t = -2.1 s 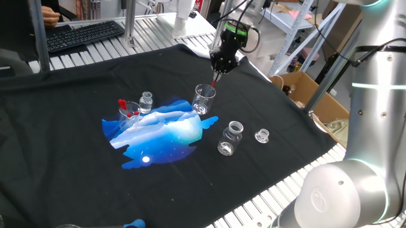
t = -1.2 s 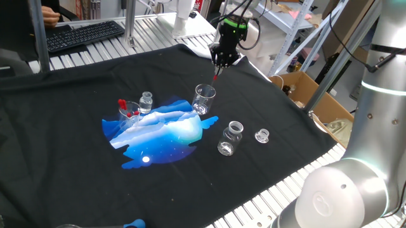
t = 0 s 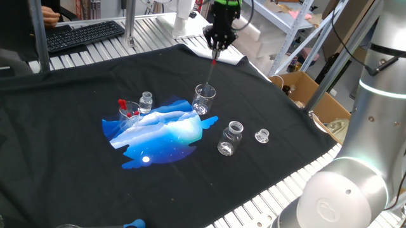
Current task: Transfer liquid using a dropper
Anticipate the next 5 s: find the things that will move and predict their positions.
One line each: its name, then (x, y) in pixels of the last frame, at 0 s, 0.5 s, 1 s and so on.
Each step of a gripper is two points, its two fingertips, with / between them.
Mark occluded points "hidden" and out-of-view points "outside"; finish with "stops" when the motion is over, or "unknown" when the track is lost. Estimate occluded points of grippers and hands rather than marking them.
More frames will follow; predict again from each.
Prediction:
glass dropper with red bulb: (211, 72) (208, 65) (206, 63) (206, 63) (207, 63) (207, 63) (206, 63) (206, 63) (187, 68) (168, 73) (155, 82)
gripper: (215, 58)/(215, 58) (212, 51)/(212, 51) (210, 48)/(211, 49) (210, 49)/(210, 49) (210, 50)/(210, 50) (210, 49)/(210, 49) (210, 50)/(210, 50) (207, 49)/(207, 49) (189, 50)/(189, 50) (170, 56)/(171, 56) (159, 65)/(159, 65)

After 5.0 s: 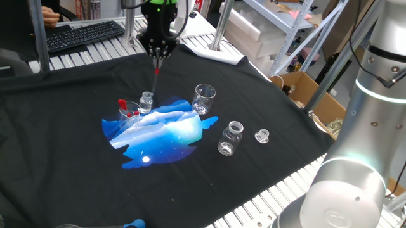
glass dropper with red bulb: (155, 82) (150, 85) (150, 86) (150, 86) (148, 86) (140, 86) (133, 88) (130, 93) (128, 97) (127, 102) (127, 103)
gripper: (156, 68)/(156, 68) (151, 71)/(151, 71) (151, 72)/(152, 72) (151, 71)/(151, 71) (146, 72)/(146, 72) (137, 71)/(137, 71) (133, 75)/(134, 75) (130, 80)/(131, 80) (129, 85)/(129, 85) (128, 89)/(128, 89) (128, 91)/(128, 91)

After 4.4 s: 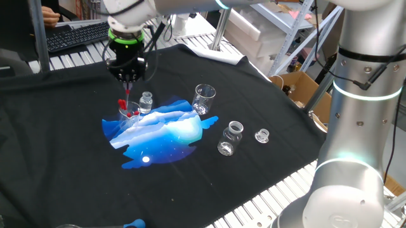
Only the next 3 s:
glass dropper with red bulb: (127, 101) (127, 103) (127, 105) (127, 106) (129, 108) (131, 111) (134, 114)
gripper: (127, 88)/(128, 88) (128, 91)/(128, 91) (128, 92)/(128, 92) (127, 92)/(128, 92) (125, 91)/(131, 92) (126, 89)/(132, 90) (141, 89)/(147, 89)

